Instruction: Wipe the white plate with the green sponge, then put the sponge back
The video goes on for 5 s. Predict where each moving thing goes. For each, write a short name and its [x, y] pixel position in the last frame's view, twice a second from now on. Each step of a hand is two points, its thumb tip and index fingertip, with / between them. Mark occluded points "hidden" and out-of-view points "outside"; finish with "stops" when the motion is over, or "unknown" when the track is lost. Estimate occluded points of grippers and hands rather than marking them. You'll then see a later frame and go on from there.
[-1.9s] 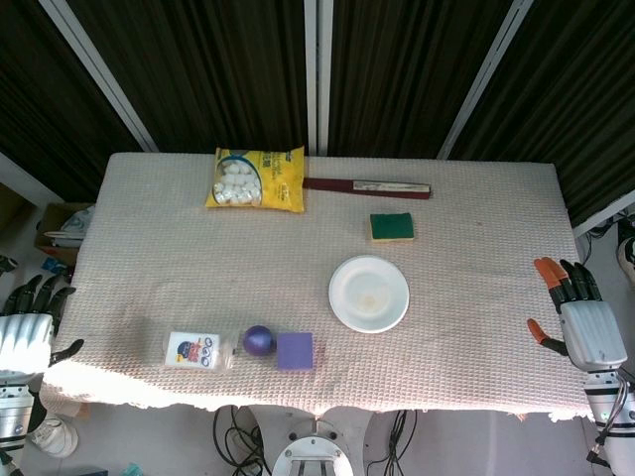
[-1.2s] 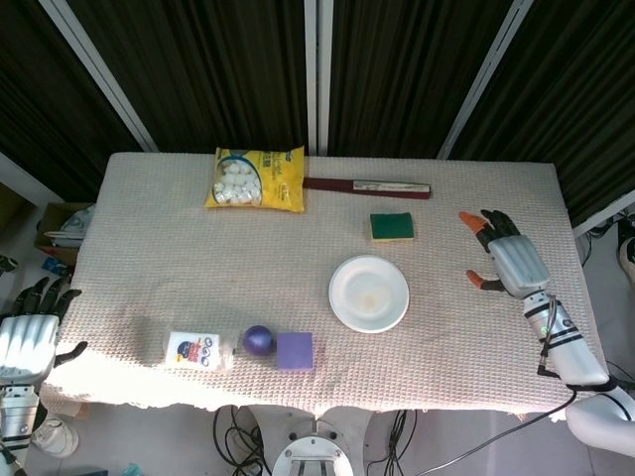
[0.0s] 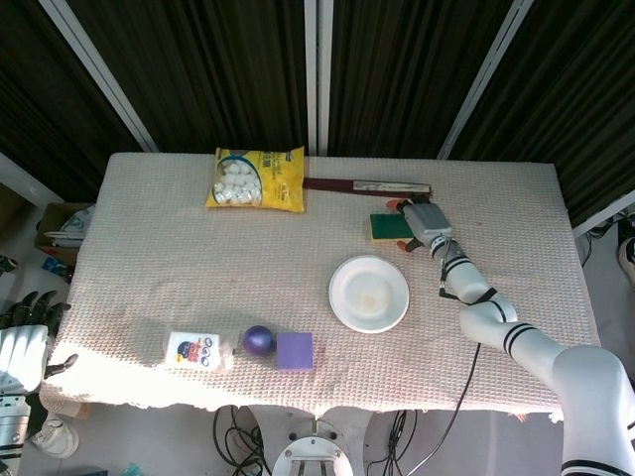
green and yellow sponge: [392, 227] [391, 227] [393, 230] [393, 267] [388, 296] [376, 302] [363, 295] [381, 305] [355, 294] [368, 301] [358, 296]
left robot hand: [77, 355]/[70, 306] [71, 357]/[62, 308] [76, 356]/[68, 308] [86, 353]/[81, 306] [91, 353]/[88, 307] [88, 357]/[84, 312] [84, 360]/[80, 315] [86, 362]/[82, 317] [82, 363]/[77, 318] [87, 362]/[82, 318] [87, 362]/[83, 318]
right robot hand: [398, 242]/[388, 204] [392, 240]/[383, 208] [399, 239]/[386, 215] [402, 273]/[385, 255] [396, 299]/[378, 284] [382, 305]/[363, 290] [370, 297]/[351, 281] [387, 307]/[369, 292] [362, 296]/[343, 281] [375, 303]/[357, 288] [365, 298]/[346, 283]

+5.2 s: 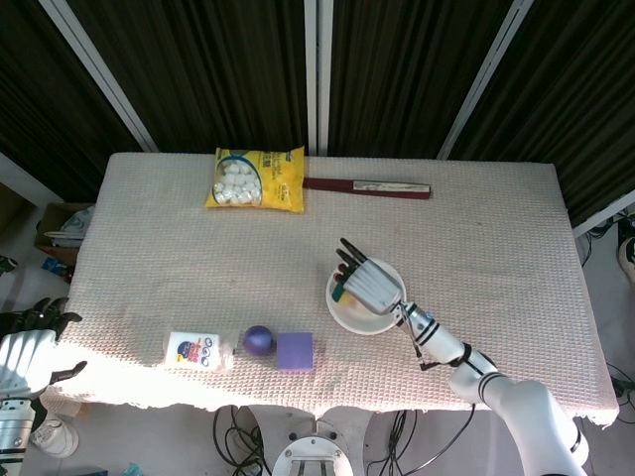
green and yellow sponge: [347, 291] [352, 295] [387, 300] [393, 302] [368, 297] [378, 299] [393, 308] [373, 295] [376, 260] [382, 238] [378, 245]
white plate: [366, 296] [366, 296] [393, 303] stops
right robot hand: [354, 293]/[335, 278] [359, 297]/[340, 282] [394, 302]/[376, 289] [400, 304]/[381, 289] [375, 298]/[355, 284] [384, 301]/[365, 287] [398, 310]/[379, 296] [379, 296]/[359, 282] [381, 265]/[367, 247] [383, 246]/[375, 212] [406, 251]/[398, 201]

